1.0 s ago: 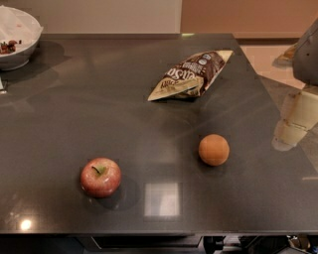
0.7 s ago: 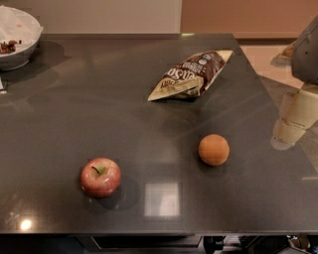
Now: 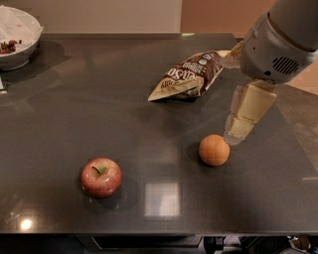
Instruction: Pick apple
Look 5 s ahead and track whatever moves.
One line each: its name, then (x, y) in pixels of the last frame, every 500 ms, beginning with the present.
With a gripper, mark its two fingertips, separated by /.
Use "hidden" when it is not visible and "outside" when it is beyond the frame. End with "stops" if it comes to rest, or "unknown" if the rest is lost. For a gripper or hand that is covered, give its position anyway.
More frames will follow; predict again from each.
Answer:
red apple: (101, 178) (101, 178) (101, 178) (101, 178) (101, 178) (101, 178) (101, 176) (103, 167) (102, 154) (106, 132) (109, 111)
robot gripper: (231, 141)/(224, 63) (187, 154)/(181, 75) (147, 179)/(142, 96) (122, 205)/(118, 117) (105, 223)/(100, 133) (103, 217)/(100, 140) (102, 197)/(99, 160) (104, 190)/(100, 150) (105, 176)/(100, 135) (109, 154)/(102, 114) (113, 132)/(105, 92)

